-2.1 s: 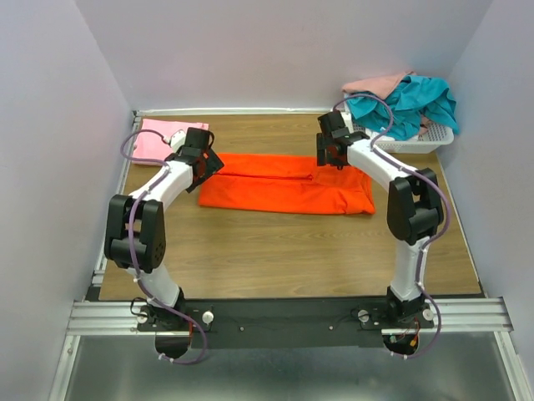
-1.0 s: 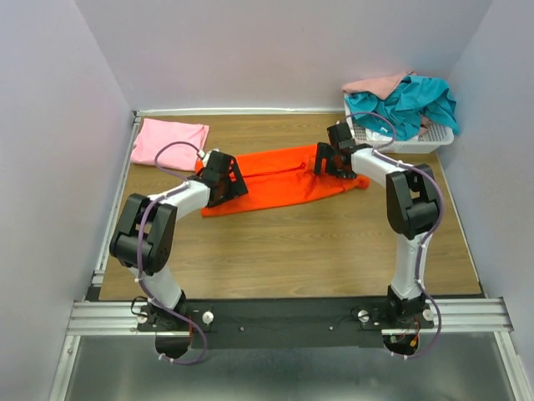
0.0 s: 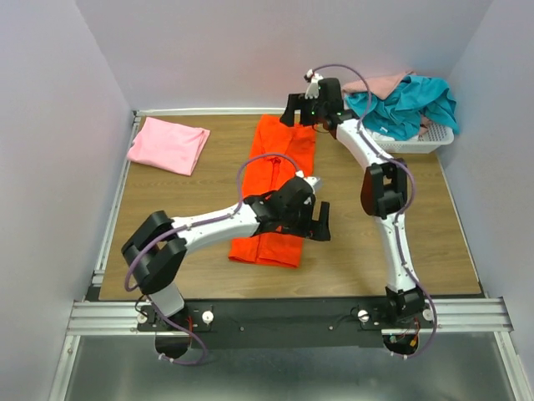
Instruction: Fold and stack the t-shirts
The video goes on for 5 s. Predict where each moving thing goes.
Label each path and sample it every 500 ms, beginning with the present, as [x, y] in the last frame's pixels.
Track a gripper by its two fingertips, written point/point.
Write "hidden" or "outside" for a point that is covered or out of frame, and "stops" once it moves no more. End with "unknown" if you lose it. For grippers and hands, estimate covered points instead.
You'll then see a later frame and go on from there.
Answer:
orange t-shirt: [275, 191] [275, 191] [275, 191] [275, 191] [275, 191] [275, 192] [278, 194] [280, 177] [280, 167] stops
robot's left gripper: [304, 232]/[329, 238] [221, 237]/[246, 229] [225, 249]/[234, 246] [230, 253]/[237, 250] [228, 248]/[237, 244] [237, 254]/[237, 254] [240, 250]/[240, 250] [253, 208]/[253, 208] [253, 168]/[253, 168] [254, 156]/[254, 156] [257, 158]/[257, 158]
robot's right gripper: [279, 122]/[298, 119] [309, 158]/[331, 164] [290, 221]/[313, 224] [286, 244]/[309, 246] [286, 258]/[307, 259] [293, 260]/[300, 261] [299, 264]/[299, 264] [292, 231]/[292, 231] [301, 191]/[301, 191] [301, 178]/[301, 178] [303, 177]/[303, 177]

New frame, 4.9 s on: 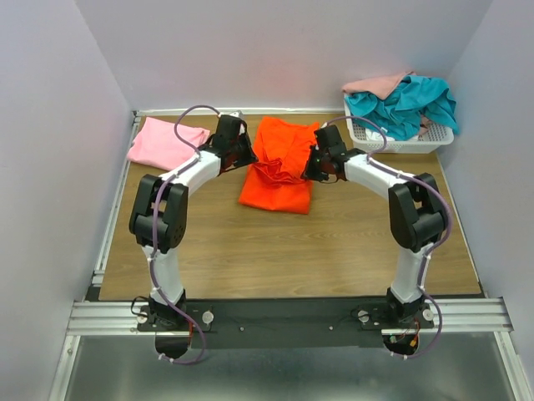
orange t-shirt: [280, 165] [280, 165] [280, 165] [280, 165] [285, 164] [285, 164] [285, 164] [285, 165] [284, 191] [275, 210] [268, 205]
robot's left gripper: [256, 159]/[256, 159] [246, 163]/[266, 157] [231, 172]/[254, 165] [219, 200]/[242, 191] [229, 201]/[250, 193] [242, 200]/[254, 195] [249, 200]/[249, 200] [249, 200]/[249, 200] [241, 225]/[241, 225] [230, 225]/[230, 225] [227, 192]/[227, 192]
robot's right gripper: [303, 177]/[303, 177] [296, 171]/[309, 175] [273, 180]/[294, 181] [261, 171]/[282, 173] [278, 161]/[299, 165] [303, 186]/[326, 190] [307, 206]/[326, 211] [309, 210]/[313, 211] [310, 240]/[310, 240] [307, 258]/[307, 258] [301, 225]/[301, 225]

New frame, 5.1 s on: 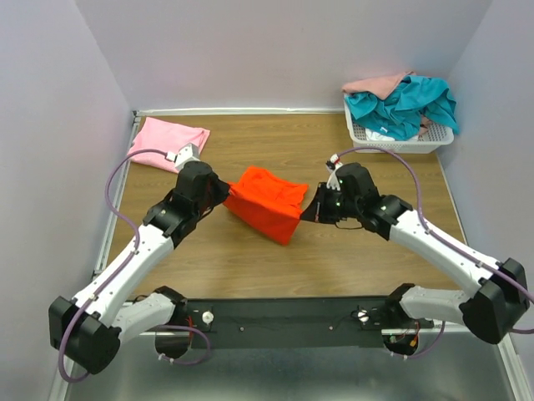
orange t-shirt: [267, 203] [264, 193] [263, 182] [263, 177] [263, 177] [263, 177] [263, 177] [263, 177] [263, 177] [264, 177] [247, 173]
robot's left gripper: [227, 185]/[227, 185] [230, 164]/[230, 164] [237, 150]/[237, 150] [225, 143]/[246, 131] [245, 171]/[266, 163] [242, 183]/[263, 175] [224, 161]/[248, 154] [215, 170]/[239, 165] [222, 176]/[240, 173] [239, 173]/[240, 173] [220, 165]/[220, 165]
robot's right gripper: [302, 216]/[302, 216] [304, 196]/[304, 196] [302, 175]/[302, 175] [291, 149]/[310, 156] [270, 176]/[287, 179] [272, 174]/[288, 177] [287, 159]/[307, 159] [326, 180]/[351, 184] [340, 181]/[367, 185] [350, 181]/[377, 187] [353, 182]/[381, 190]

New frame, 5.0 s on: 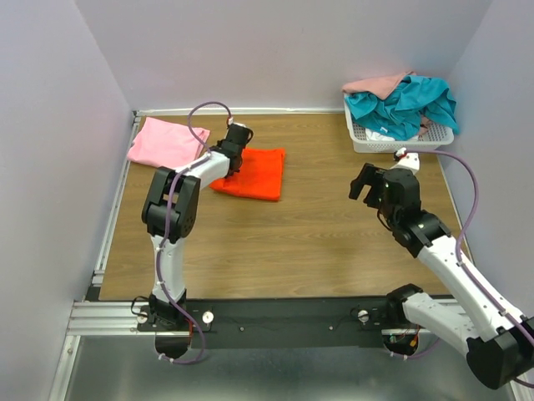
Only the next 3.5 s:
orange t-shirt: [249, 174] [208, 159] [187, 149] [182, 145] [177, 141] [169, 141] stops
robot's left gripper: [222, 166]/[222, 166] [185, 142]/[185, 142] [172, 122]/[172, 122] [168, 103]/[168, 103] [159, 109]/[159, 109] [130, 109]/[156, 114] [124, 86]/[154, 81] [222, 175]/[249, 170]

